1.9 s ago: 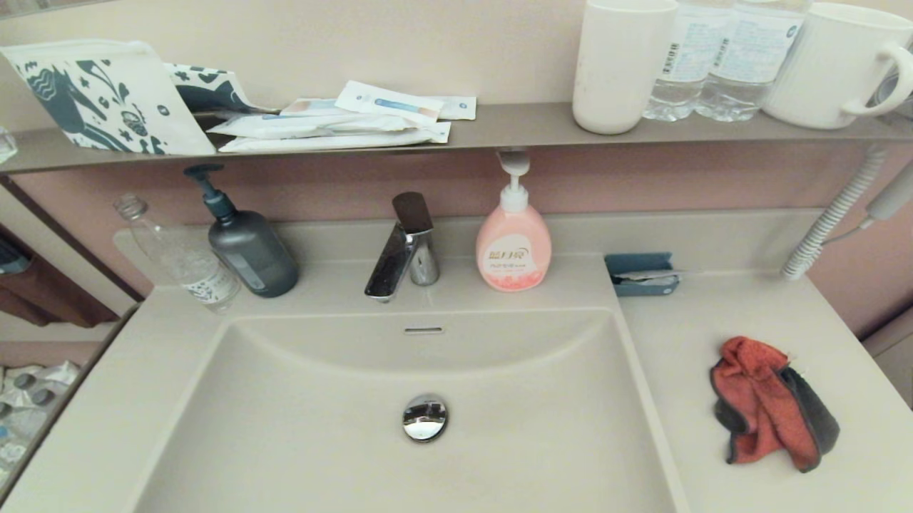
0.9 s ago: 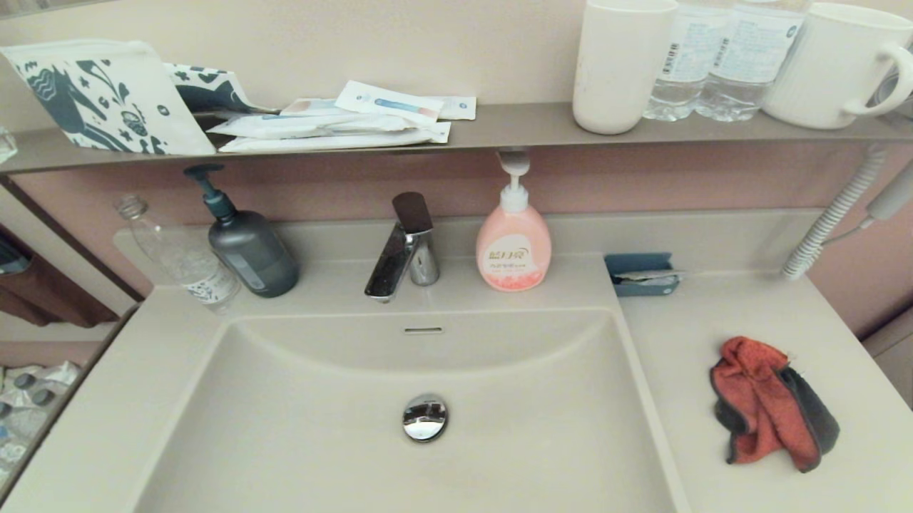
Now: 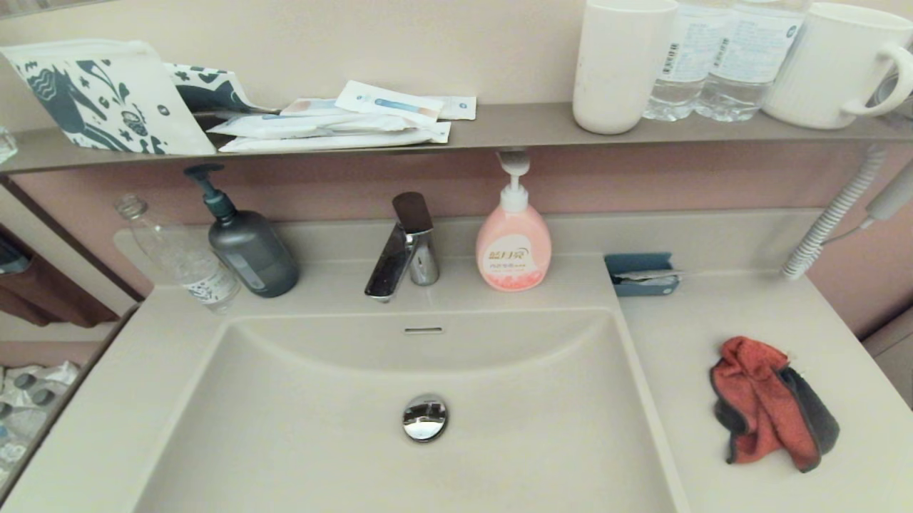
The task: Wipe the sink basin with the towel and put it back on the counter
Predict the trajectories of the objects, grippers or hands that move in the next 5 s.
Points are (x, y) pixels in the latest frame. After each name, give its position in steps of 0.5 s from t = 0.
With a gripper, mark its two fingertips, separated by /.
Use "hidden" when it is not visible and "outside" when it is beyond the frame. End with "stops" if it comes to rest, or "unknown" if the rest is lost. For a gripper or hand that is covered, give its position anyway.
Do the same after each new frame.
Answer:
robot's left gripper: outside (43, 374)/(45, 374) (206, 289)/(207, 288) (313, 270)/(314, 269) (346, 255)/(347, 255) (367, 232)/(368, 232) (377, 233)/(379, 232) (412, 239)/(414, 239) (433, 244)/(435, 244) (423, 227)/(425, 227) (415, 212)/(417, 212)

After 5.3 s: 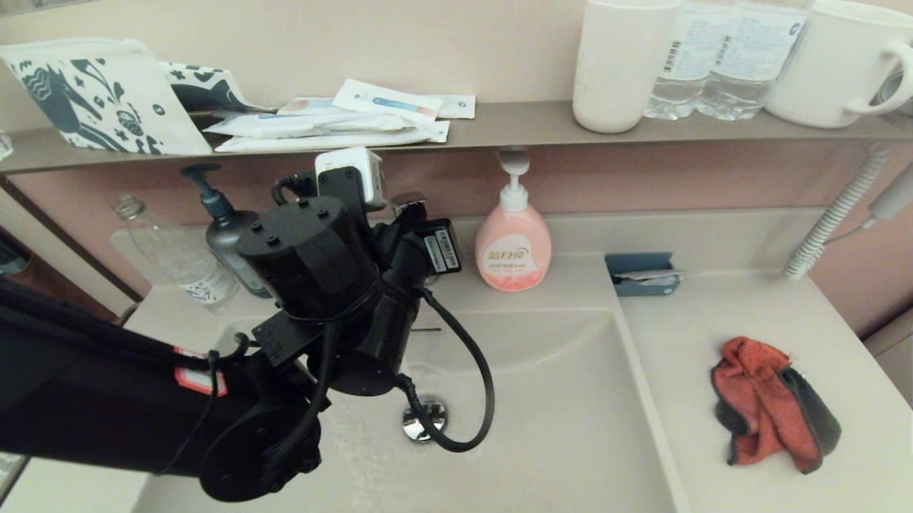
robot's left gripper: (416, 208)/(418, 207) (413, 202)/(415, 201) (404, 180)/(405, 180) (410, 186)/(412, 185) (418, 209)/(420, 209) (399, 213)/(401, 213) (323, 265)/(325, 265) (194, 309)/(196, 309) outside outside outside

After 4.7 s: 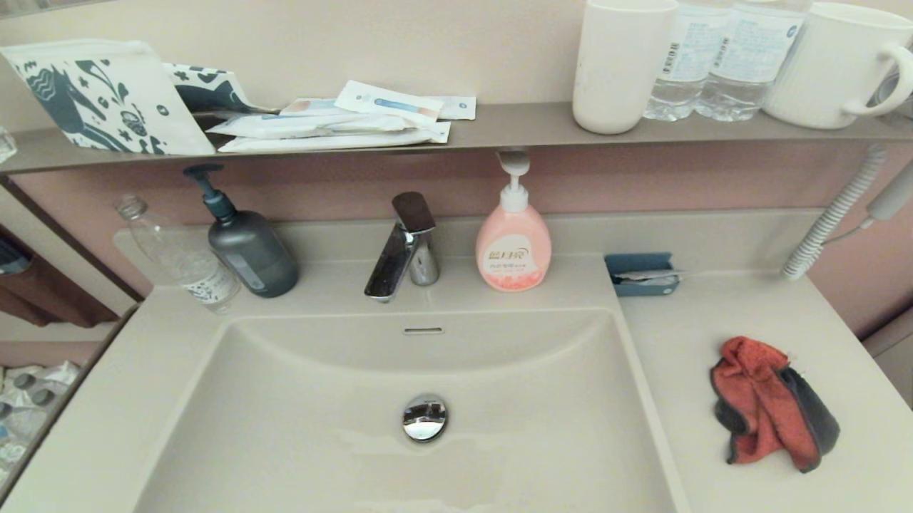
robot's right gripper: outside outside outside outside outside outside outside outside (821, 373)/(822, 373) (783, 366)/(794, 366) (764, 374)/(817, 371)

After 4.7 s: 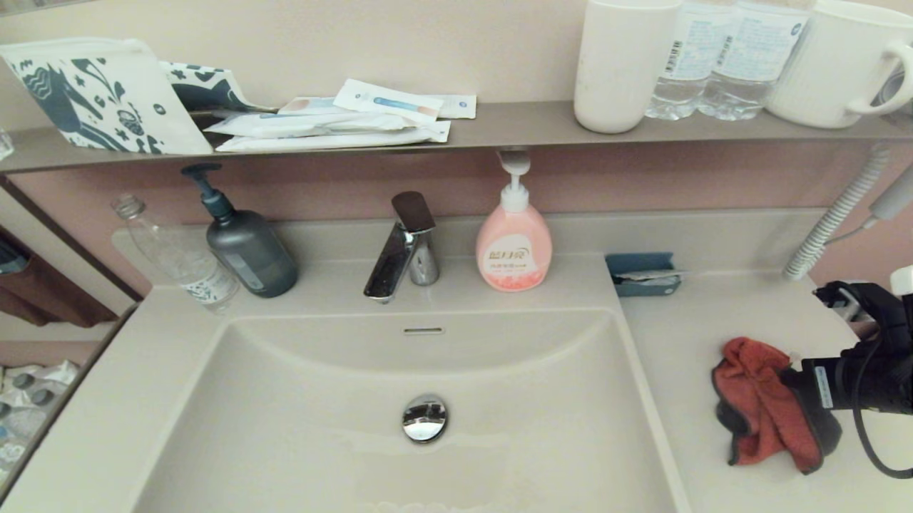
red and grey towel: (770, 403) (770, 403) (770, 403) (770, 403) (770, 403) (772, 391) (775, 364) (778, 338) (730, 360) (657, 406) (583, 453)
robot's right gripper: (773, 368)/(802, 367) (759, 374)/(820, 371) (741, 380)/(804, 366) (727, 381)/(789, 366) (723, 383)/(782, 370) (756, 374)/(758, 373) (791, 352)/(794, 352) (807, 296)/(810, 296) (736, 278)/(739, 277) (589, 350)/(592, 349) (557, 431)/(559, 429)

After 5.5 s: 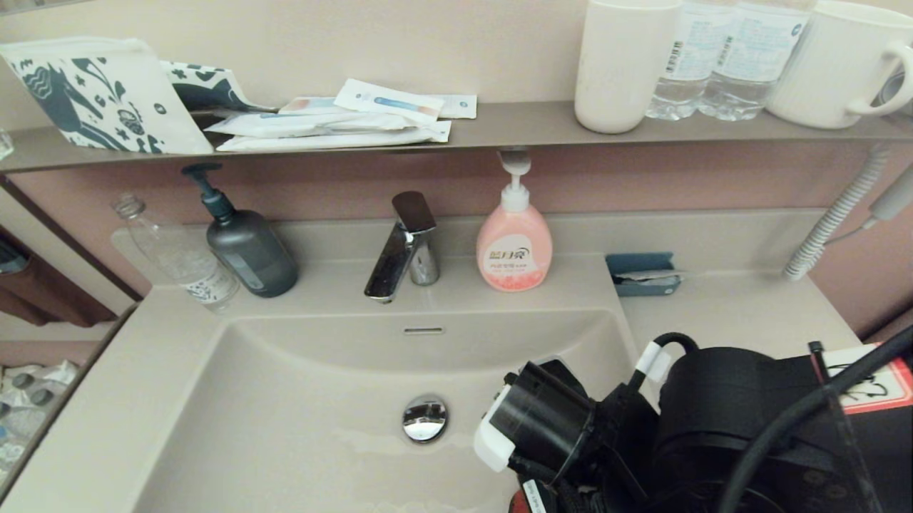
red and grey towel: (559, 502) hidden hidden hidden hidden hidden hidden (404, 492) (397, 489) (394, 464) (395, 433)
robot's right gripper: (548, 469)/(550, 468) (544, 494)/(547, 494) outside (494, 507)/(496, 507) (452, 500)/(454, 500) (412, 501)/(414, 501) (368, 475)/(371, 475) (356, 445)/(358, 445) (343, 423)/(346, 423) (361, 386)/(364, 386) (368, 360)/(371, 359)

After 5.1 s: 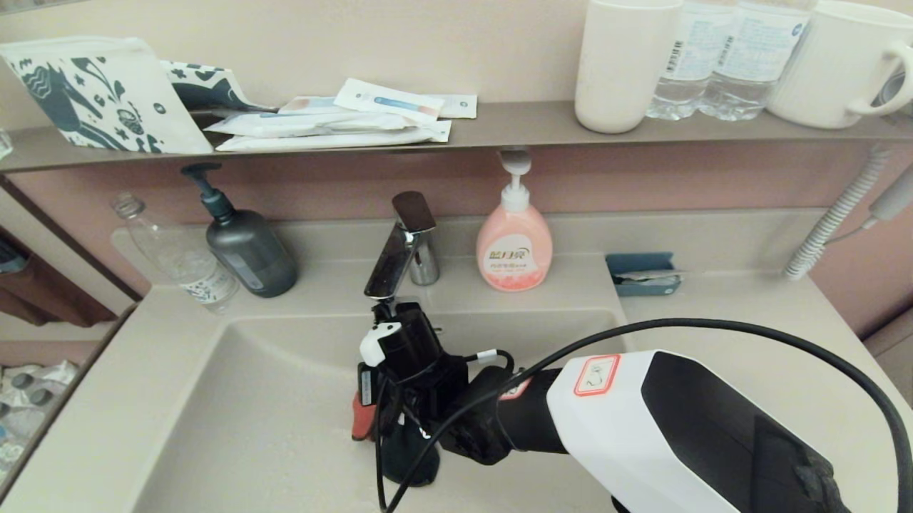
red and grey towel: (395, 429) (403, 430) (418, 421) (444, 403) (504, 384) (573, 367) (623, 365) (631, 409) (639, 453) (641, 459) (635, 418)
robot's right gripper: (370, 356)/(373, 355) (389, 365)/(391, 364) (424, 369)/(426, 369) (464, 365)/(466, 365) (512, 343)/(514, 343) (592, 326)/(595, 326) (670, 348)/(672, 348) (684, 405)/(687, 405) (682, 503)/(685, 501) (672, 428)/(675, 428) (622, 325)/(625, 325)

